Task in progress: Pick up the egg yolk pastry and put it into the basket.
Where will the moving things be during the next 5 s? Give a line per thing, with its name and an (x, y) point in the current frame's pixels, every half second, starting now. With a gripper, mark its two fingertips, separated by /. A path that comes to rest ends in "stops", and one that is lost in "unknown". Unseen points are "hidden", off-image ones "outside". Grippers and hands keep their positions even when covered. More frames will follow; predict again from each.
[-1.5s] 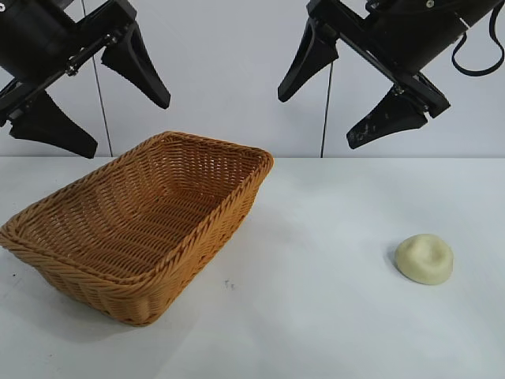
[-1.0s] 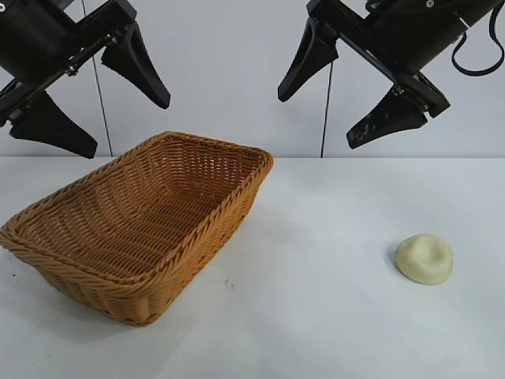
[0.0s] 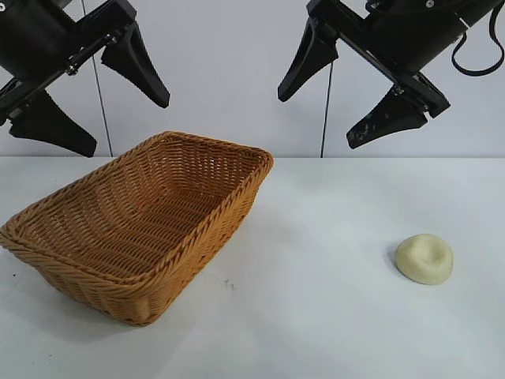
brown wicker basket: (140, 225) (140, 225) (140, 225) (140, 225) (140, 225) (140, 225) (140, 225) (146, 224) (158, 222) (179, 219) (201, 208)
robot's left gripper: (109, 146)/(157, 115) (43, 121)/(103, 90) outside/(60, 132) outside/(60, 212) outside/(57, 193) (7, 276)/(67, 225) (33, 316)/(87, 269) (46, 305)/(76, 279) (64, 280)/(72, 273) (65, 243)/(73, 238) (93, 210)/(101, 207)

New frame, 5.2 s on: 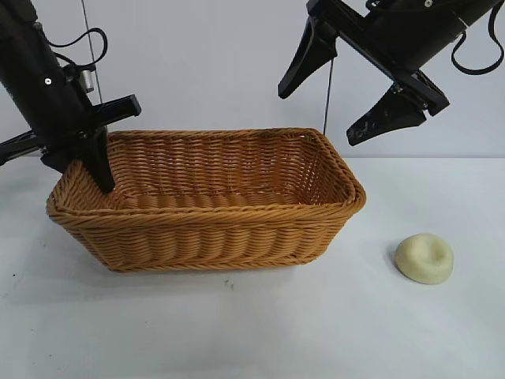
brown wicker basket: (207, 199) (204, 223) (202, 237) stops
robot's left gripper: (106, 198)/(113, 195) (111, 227)/(118, 225) (103, 233)/(126, 226) (86, 210)/(135, 196) (6, 152)/(62, 151) outside/(6, 155) outside outside outside stops

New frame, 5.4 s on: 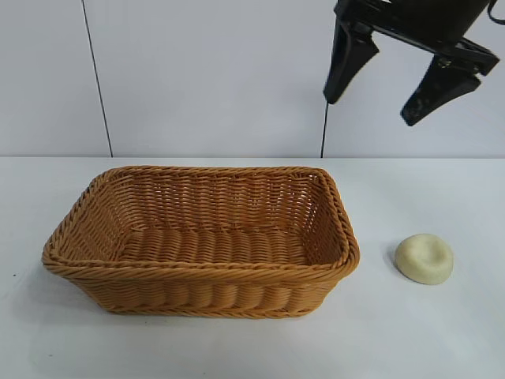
pale yellow egg yolk pastry: (424, 259) (424, 259) (424, 259) (424, 259) (424, 259) (424, 259) (425, 260) (425, 204) (426, 147) (310, 133) (208, 174)
robot's right gripper: (352, 112)/(404, 124) (436, 148)/(494, 147) (452, 149)/outside (452, 149)/outside (424, 203)/(481, 210) (416, 261)/(469, 267) (423, 272)/(451, 275) (435, 255)/(435, 255) (435, 159)/(435, 159) (299, 111)/(299, 111) (211, 188)/(211, 188)

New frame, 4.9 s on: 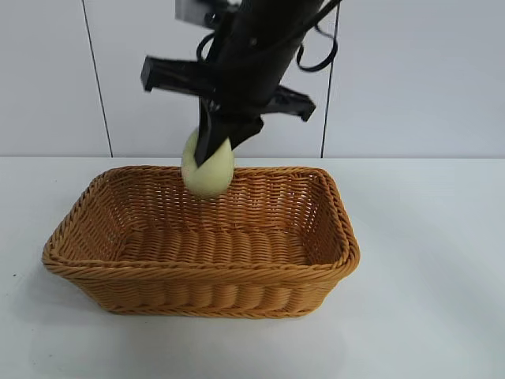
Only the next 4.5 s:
pale yellow egg yolk pastry: (208, 163) (211, 234) (211, 251) stops
robot's right gripper: (214, 169)/(214, 169) (213, 240)/(219, 239) (212, 201)/(261, 193) (314, 110)/(360, 105) (422, 102)/(471, 102) (460, 134)/outside outside outside stops

